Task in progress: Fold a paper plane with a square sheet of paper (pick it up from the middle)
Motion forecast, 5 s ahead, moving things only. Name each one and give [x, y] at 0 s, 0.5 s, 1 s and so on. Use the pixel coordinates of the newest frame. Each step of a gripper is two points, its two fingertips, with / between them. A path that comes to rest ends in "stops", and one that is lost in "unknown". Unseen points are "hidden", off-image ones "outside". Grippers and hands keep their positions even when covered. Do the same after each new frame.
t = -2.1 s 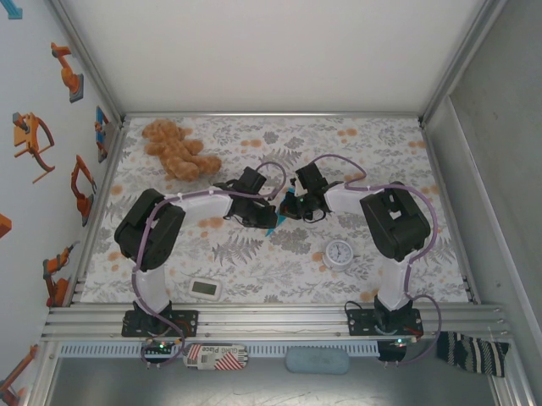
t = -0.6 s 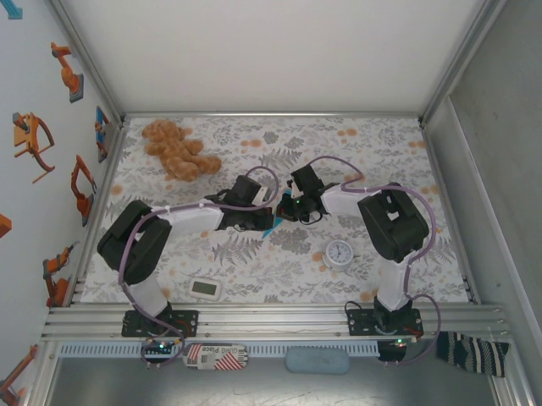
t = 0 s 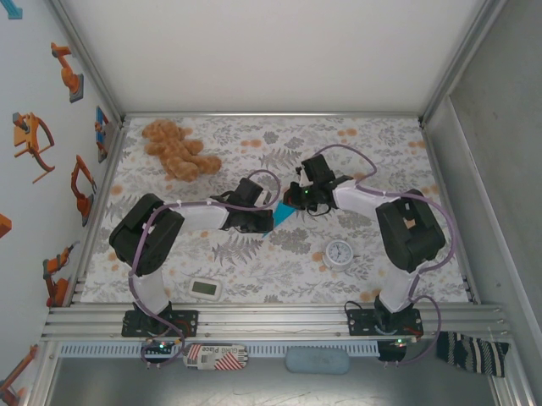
robot's left gripper: [272, 227]/[273, 227] [272, 228]/[273, 228] [272, 228]/[273, 228] [284, 214]/[284, 214] [282, 216]/[282, 216] [282, 216]/[282, 216] [281, 216]/[281, 216] [281, 217]/[281, 217] [280, 217]/[281, 217] [280, 218]/[283, 217] [285, 218]/[286, 218]
robot's right gripper: [284, 202]/[284, 202] [287, 202]/[287, 202] [289, 207]/[289, 207] [289, 207]/[289, 207] [293, 203]/[293, 203] [289, 209]/[289, 209] [290, 212]/[290, 212] [314, 198]/[314, 198] [311, 188]/[311, 188] [289, 208]/[289, 208] [288, 207]/[288, 207]

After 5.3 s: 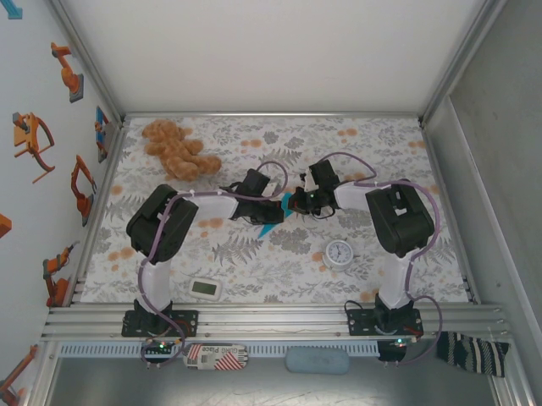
blue folded paper plane: [284, 211] [284, 212] [285, 213] [284, 214] [282, 215] [275, 209] [264, 200] [252, 191] [257, 198] stops
robot's left gripper: [283, 221]/[284, 221] [255, 214]/[268, 214] [211, 196]/[236, 191] [197, 206]/[223, 199] [198, 207]/[223, 200] [198, 207]/[223, 200] [189, 208]/[214, 199] [191, 207]/[213, 195] [219, 210]/[236, 199] [243, 201]/[251, 196] [249, 200]/[251, 199]
robot's right gripper: [288, 207]/[288, 207] [290, 204]/[293, 205] [277, 200]/[291, 203] [273, 202]/[288, 208] [277, 209]/[287, 214] [286, 211]/[286, 211] [278, 190]/[278, 190] [262, 186]/[262, 186] [269, 196]/[269, 196] stops

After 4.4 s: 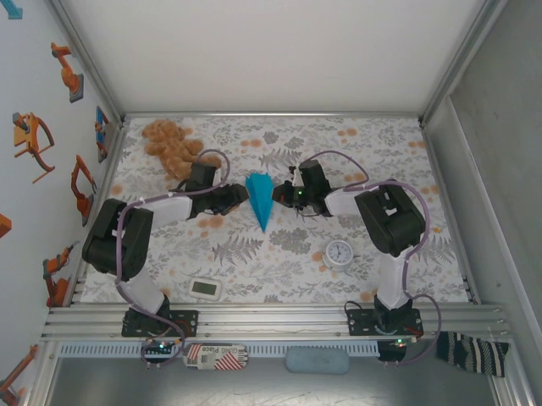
robot's left gripper: [240, 204]/[249, 198] [249, 200]/[251, 198] [247, 197]/[248, 197] [248, 198]/[249, 197] stops
robot's right gripper: [271, 196]/[271, 196] [271, 196]/[271, 196] [281, 197]/[281, 197] [282, 199]/[283, 200] [270, 200]/[278, 202] [261, 205]/[271, 206] [254, 208]/[264, 208] [256, 211]/[267, 210] [261, 210]/[268, 210] [259, 217]/[266, 216] [262, 214]/[268, 214]

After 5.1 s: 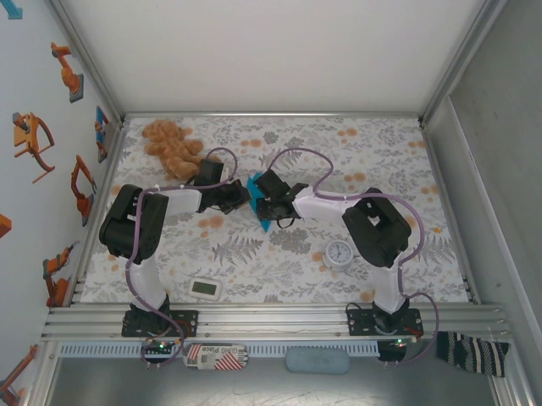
blue folded paper plane: [263, 198] [263, 200] [265, 198] [290, 189] [290, 184] [290, 179] [290, 175] [291, 170] stops
robot's left gripper: [251, 199]/[252, 199] [251, 200]/[253, 199] [248, 201]/[252, 198] [222, 203]/[238, 194] [215, 209]/[234, 200] [215, 210]/[234, 200] [215, 211]/[235, 201] [210, 213]/[233, 203] [203, 212]/[227, 200] [195, 209]/[220, 197] [156, 195]/[183, 181]
robot's right gripper: [262, 212]/[267, 212] [262, 212]/[267, 212] [266, 211]/[268, 211] [291, 198]/[292, 198] [292, 195]/[295, 195] [291, 197]/[296, 197] [289, 192]/[296, 192] [292, 183]/[301, 183] [292, 181]/[301, 181] [291, 176]/[302, 177] [319, 157]/[339, 159]

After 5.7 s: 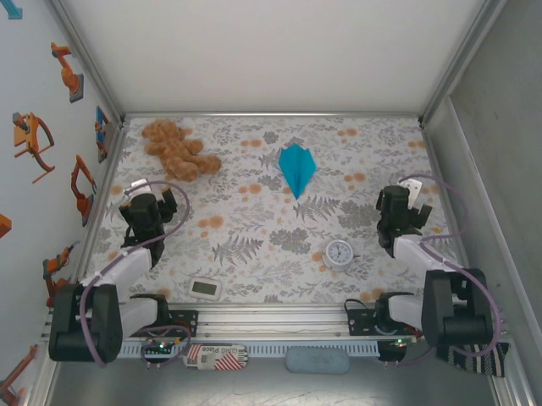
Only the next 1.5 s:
robot's left gripper: [133, 200]/[163, 192] [149, 196]/[177, 193] [152, 187]/[180, 185] [151, 188]/[180, 187]
robot's right gripper: [393, 194]/[421, 205] [375, 190]/[402, 196] [370, 187]/[399, 192] [370, 187]/[399, 193]

